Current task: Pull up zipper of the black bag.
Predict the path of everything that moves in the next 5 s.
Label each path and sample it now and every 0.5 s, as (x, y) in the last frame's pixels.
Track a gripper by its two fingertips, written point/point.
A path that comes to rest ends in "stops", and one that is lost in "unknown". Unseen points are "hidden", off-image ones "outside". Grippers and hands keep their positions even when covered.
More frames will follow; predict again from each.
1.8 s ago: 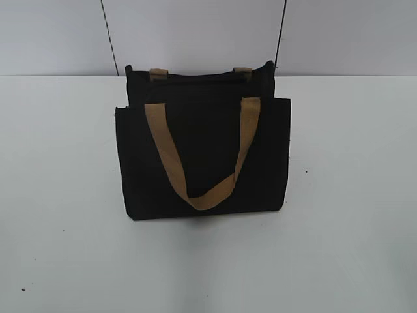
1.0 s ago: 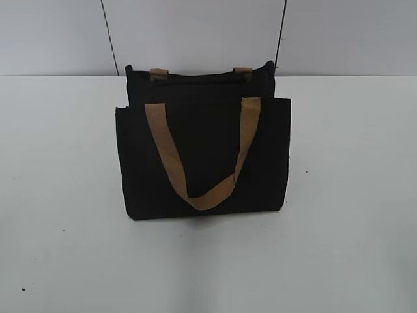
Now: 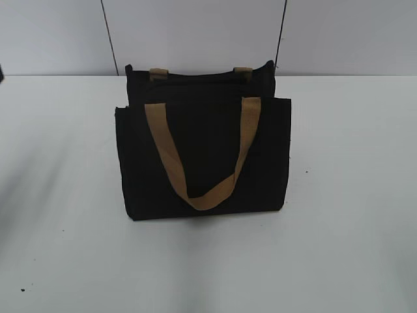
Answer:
robot's left gripper: outside (58, 121)/(83, 128) (99, 155)/(119, 164) (128, 153)/(145, 166) (140, 149)/(154, 161) (150, 154)/(155, 159) (127, 114)/(128, 115) (96, 69)/(98, 71) (87, 43)/(89, 44) (108, 35)/(110, 36) (109, 35)/(111, 36)
robot's right gripper: outside outside outside outside outside outside outside outside outside outside (286, 138)/(305, 121)

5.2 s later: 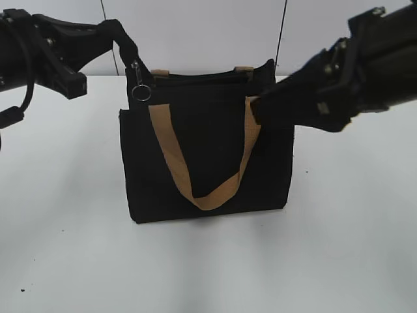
robot's left gripper: (109, 35)/(111, 36) (109, 35)/(111, 36) (109, 35)/(111, 36) (109, 34)/(111, 35) (109, 33)/(111, 35) (105, 42)/(107, 43) (83, 73)/(85, 74) (73, 83)/(75, 84) (61, 95)/(62, 97) (59, 97)/(61, 98) (37, 96)/(64, 102)
robot's right gripper: (249, 117)/(268, 100) (169, 106)/(185, 80) (131, 91)/(143, 73) (132, 102)/(143, 87) (137, 100)/(144, 91) (140, 90)/(140, 90) (151, 84)/(151, 84) (181, 75)/(181, 75) (231, 71)/(231, 71) (272, 79)/(272, 79) (259, 67)/(279, 60)

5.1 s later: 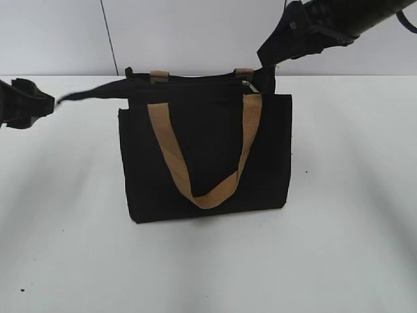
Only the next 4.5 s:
robot's left gripper: (21, 100)/(53, 105) outside outside stops
robot's right gripper: (260, 65)/(284, 57) (296, 101)/(323, 94) (365, 165)/(397, 149) outside outside stops

